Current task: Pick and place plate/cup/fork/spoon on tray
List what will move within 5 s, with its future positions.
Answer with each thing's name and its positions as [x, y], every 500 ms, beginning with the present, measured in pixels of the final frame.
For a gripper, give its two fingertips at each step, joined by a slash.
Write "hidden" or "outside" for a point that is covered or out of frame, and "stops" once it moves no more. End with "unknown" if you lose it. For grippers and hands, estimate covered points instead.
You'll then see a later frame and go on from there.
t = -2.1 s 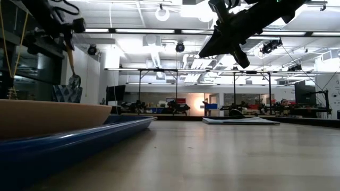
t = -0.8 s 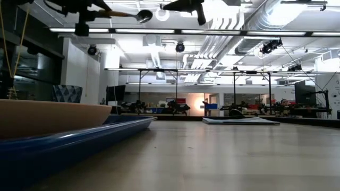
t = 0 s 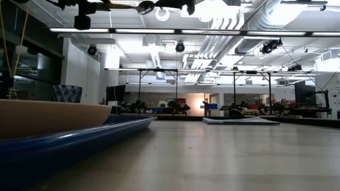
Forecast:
spoon with wooden handle: [129, 7] [131, 6] [129, 1] [134, 4] [142, 5] [156, 4] [163, 7] [147, 24] [144, 31] [145, 34] [145, 38]
robot's left gripper: [110, 8]/[111, 3] [113, 6]/[113, 1] [107, 0]/outside [117, 7]/[117, 2] [117, 7]/[117, 2] outside outside [139, 18]/[135, 11] [139, 35]/[138, 33] [141, 43]/[138, 47] [139, 45]/[138, 49]
robot's right gripper: outside/[155, 4] [152, 1]/[159, 7] outside/[161, 3] outside/[159, 5] [156, 5]/[156, 6] [182, 4]/[182, 4] [195, 6]/[195, 6] [180, 20]/[180, 20] [174, 31]/[174, 31] [174, 32]/[174, 32] [177, 35]/[177, 35]

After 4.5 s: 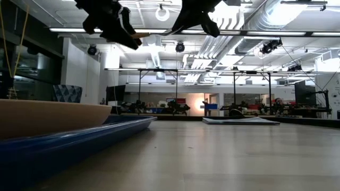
spoon with wooden handle: [145, 34] [145, 38] [146, 42] [126, 50] [98, 73] [89, 92] [89, 99] [88, 113] [88, 122] stops
robot's left gripper: [141, 43]/[138, 47] [139, 45]/[138, 49] [139, 46]/[139, 47] [124, 48]/[123, 49] [82, 81]/[80, 82] [78, 93]/[75, 94] [78, 95]/[76, 95] [71, 112]/[68, 113] [71, 114]/[65, 115] [98, 80]/[96, 80] [77, 71]/[79, 72]
robot's right gripper: [174, 32]/[174, 32] [177, 35]/[177, 35] [177, 36]/[177, 36] [174, 30]/[180, 38] [199, 45]/[207, 51] [232, 56]/[237, 58] [261, 47]/[268, 56] [257, 45]/[264, 54] [256, 45]/[263, 54] [247, 37]/[255, 47] [237, 38]/[246, 48]

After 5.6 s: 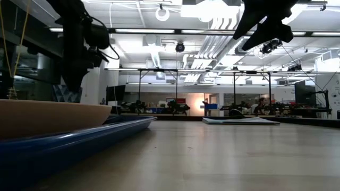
blue faceted cup: [67, 102] [76, 92] [109, 52] hidden [69, 0] [19, 29] [31, 30] [20, 43] [17, 51] [19, 56] [21, 62]
robot's left gripper: [71, 90]/[75, 92] [73, 98]/[74, 98] [117, 29]/[117, 29] outside outside outside outside outside outside outside outside
robot's right gripper: [234, 40]/[242, 50] [230, 36]/[238, 47] [223, 32]/[232, 42] [221, 38]/[230, 47] [227, 26]/[237, 41] [230, 31]/[241, 47] [230, 37]/[241, 53] stops

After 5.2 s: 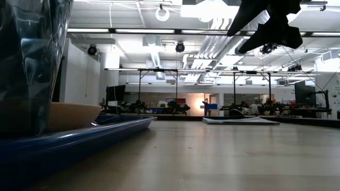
robot's right gripper: [228, 38]/[239, 53] [230, 38]/[240, 53] [229, 38]/[240, 53] [229, 41]/[238, 55] [223, 20]/[229, 31] [222, 9]/[228, 20] outside outside outside [259, 6]/[259, 7] [261, 22]/[261, 22]

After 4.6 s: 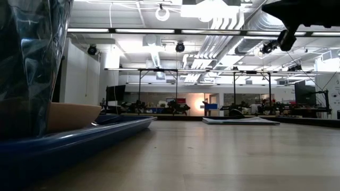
robot's left gripper: outside outside outside outside outside outside outside outside outside [86, 15]/[86, 15] [80, 39]/[80, 39]
robot's right gripper: [261, 9]/[261, 9] [261, 24]/[261, 24] [263, 50]/[263, 50] [267, 67]/[267, 67] stops

